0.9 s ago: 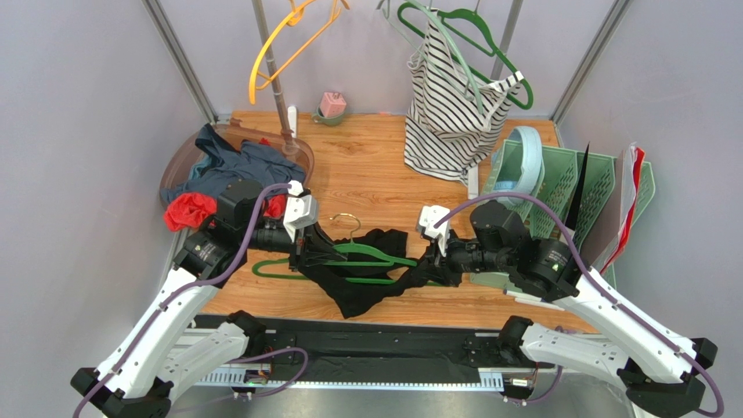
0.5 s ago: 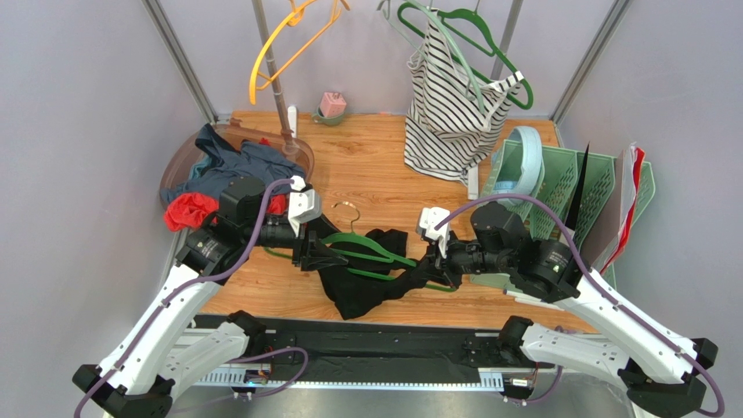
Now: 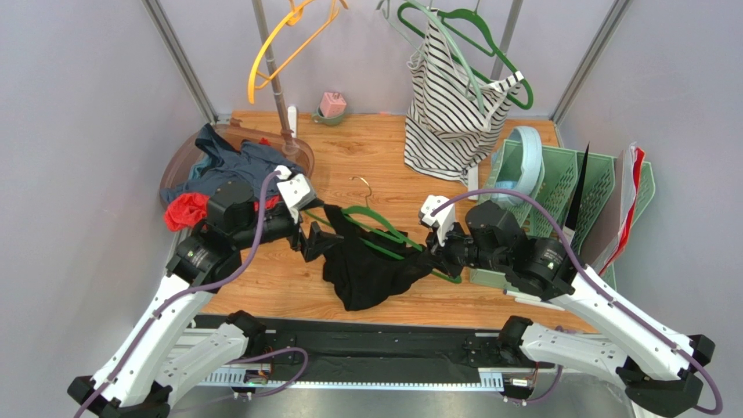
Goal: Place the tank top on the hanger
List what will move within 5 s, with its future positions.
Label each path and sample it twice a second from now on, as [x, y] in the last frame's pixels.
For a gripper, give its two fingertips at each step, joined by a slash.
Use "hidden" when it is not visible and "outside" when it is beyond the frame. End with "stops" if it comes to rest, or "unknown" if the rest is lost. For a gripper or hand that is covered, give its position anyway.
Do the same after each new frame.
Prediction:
black tank top: [369, 262] [399, 207] [413, 154] [392, 125] [371, 99] stops
green hanger: [378, 235] [413, 170] [412, 97] [396, 63] [373, 43] [364, 50] stops
robot's left gripper: [325, 204]/[342, 236] [286, 185]/[318, 207] [278, 185]/[312, 205] [277, 185]/[311, 205] [278, 186]/[312, 206] [278, 186]/[312, 206] [278, 186]/[312, 205] [279, 186]/[313, 205] [282, 187]/[315, 206] [272, 186]/[307, 200] [264, 185]/[299, 195]
robot's right gripper: [422, 255]/[422, 255] [442, 198]/[442, 198] [435, 123]/[435, 123] [421, 91]/[421, 90] [395, 71]/[395, 70] [385, 76]/[386, 76] [376, 80]/[396, 74] [377, 76]/[412, 64] [404, 110]/[443, 96] [423, 179]/[458, 167] [427, 210]/[462, 202]

